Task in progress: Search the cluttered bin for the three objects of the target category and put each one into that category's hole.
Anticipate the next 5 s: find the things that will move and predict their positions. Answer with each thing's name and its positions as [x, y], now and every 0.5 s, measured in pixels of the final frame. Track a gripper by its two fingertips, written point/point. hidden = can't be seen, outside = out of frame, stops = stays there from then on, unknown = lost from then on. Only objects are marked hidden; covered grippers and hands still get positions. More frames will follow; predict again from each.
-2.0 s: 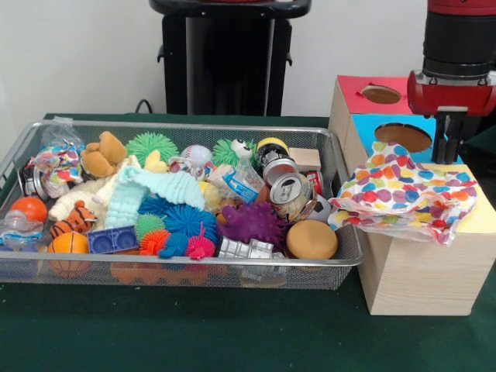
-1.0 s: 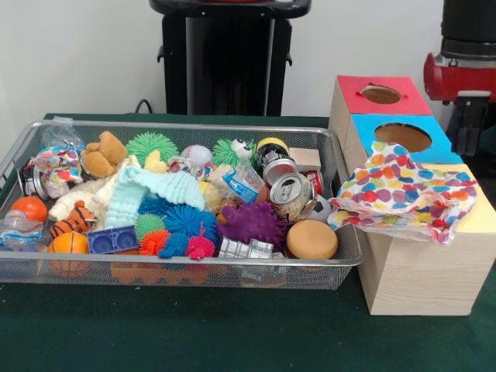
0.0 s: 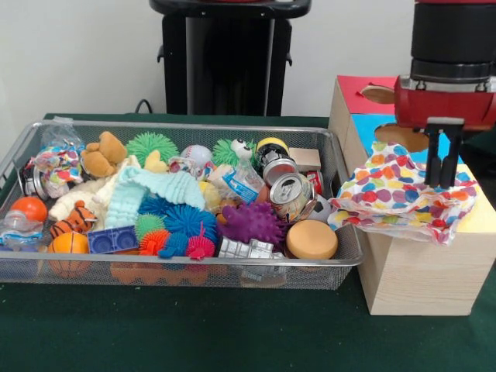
polka-dot tissue paper: [403, 197] [403, 198] [418, 198] [419, 198] [413, 198] [413, 198] [412, 194] [411, 191] [414, 187] [417, 181] [419, 184]
gripper: [434, 186]/[434, 186] [428, 200]/[428, 200] [447, 200]/[447, 200] [444, 202]/[444, 202] [434, 203]/[434, 203] [431, 207]/[431, 207] [425, 207]/[425, 207] [423, 205]/[423, 205] [425, 203]/[425, 203] [430, 200]/[430, 200] [424, 209]/[424, 209]

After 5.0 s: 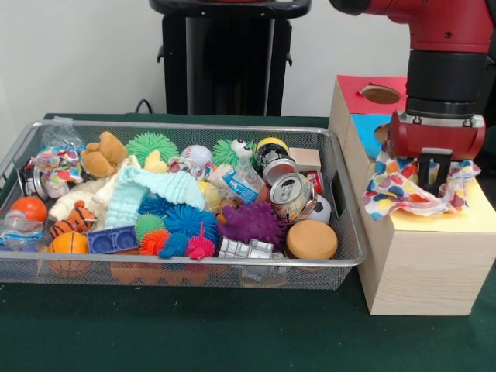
gripper: [423, 211]/[423, 211] [418, 220]/[418, 220] [418, 223]/[418, 223] [418, 227]/[418, 227] [418, 222]/[418, 222] [419, 222]/[419, 222] [421, 199]/[421, 199] [430, 170]/[430, 170] [440, 144]/[440, 144] [437, 143]/[437, 143] [435, 162]/[435, 162]

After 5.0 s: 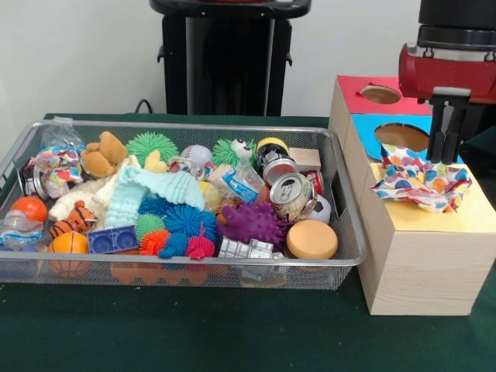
gripper: [435, 164]/[435, 164] [431, 182]/[431, 182] [423, 192]/[423, 192] [422, 200]/[422, 200] [419, 210]/[419, 210] [419, 210]/[419, 210] [420, 209]/[420, 209] [419, 205]/[419, 205] [419, 203]/[419, 203] [426, 208]/[426, 208] [430, 219]/[430, 219]

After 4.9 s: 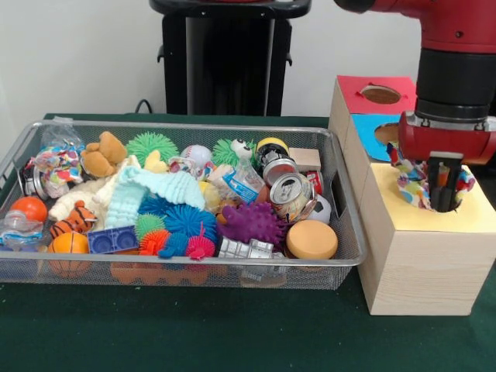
gripper: [432, 213]/[432, 213] [426, 225]/[426, 225] [429, 222]/[429, 222] [446, 174]/[446, 174] [466, 135]/[466, 135] [432, 140]/[432, 140] [408, 153]/[408, 153] [413, 153]/[413, 153] [412, 157]/[412, 157] [402, 178]/[402, 178] [406, 183]/[406, 183]

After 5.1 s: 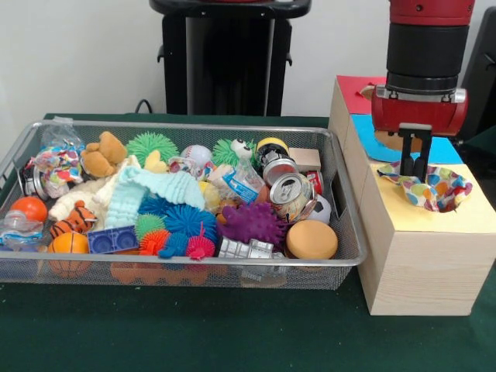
polka-dot tissue paper: [428, 184] [430, 186] [437, 191] [440, 195] [437, 198] stops
gripper: [407, 184]/[407, 184] [412, 187]/[412, 187] [435, 201]/[435, 201] [438, 220]/[438, 220] [422, 236]/[422, 236] [426, 237]/[426, 237] [443, 192]/[443, 192] [461, 119]/[461, 119] [463, 58]/[463, 58] [365, 14]/[365, 14] [245, 13]/[245, 13]

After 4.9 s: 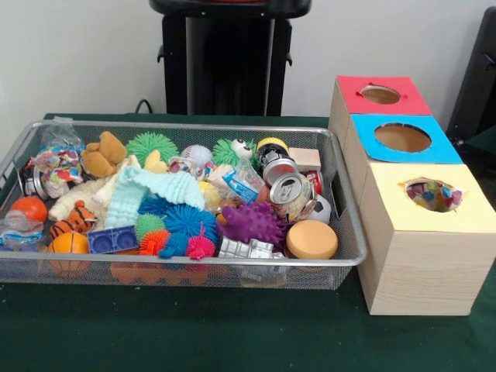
gripper: [268, 9]/[268, 9] [226, 41]/[226, 41] [259, 107]/[259, 107] [284, 138]/[276, 138] [293, 138]/[253, 135] [254, 62]/[212, 60] [177, 28]/[137, 25] [167, 68]/[129, 67] [176, 96]/[139, 95] [145, 110]/[111, 108] [122, 129]/[90, 126]

